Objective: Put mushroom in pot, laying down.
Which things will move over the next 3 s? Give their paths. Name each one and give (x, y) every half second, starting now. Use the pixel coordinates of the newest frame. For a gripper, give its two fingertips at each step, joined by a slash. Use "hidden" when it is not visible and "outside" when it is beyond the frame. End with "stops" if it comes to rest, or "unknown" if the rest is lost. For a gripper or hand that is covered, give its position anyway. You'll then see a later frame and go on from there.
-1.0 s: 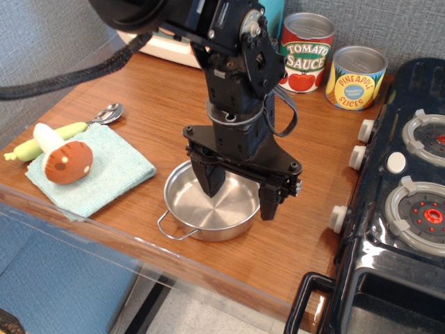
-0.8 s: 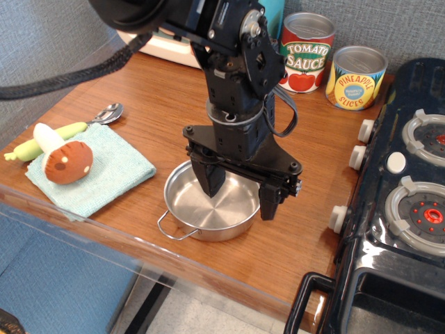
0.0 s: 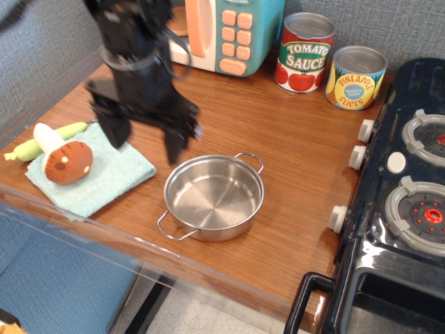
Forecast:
plush mushroom with brown cap: (63, 157) (63, 157) (63, 157) (74, 159) (114, 146) (186, 186) (203, 198)
black robot gripper: (118, 146)/(172, 163) (66, 134)/(116, 151) (43, 148)/(90, 164) (64, 157)/(90, 167) (104, 142)/(127, 151) (178, 183)/(199, 192) (179, 186)/(223, 202)

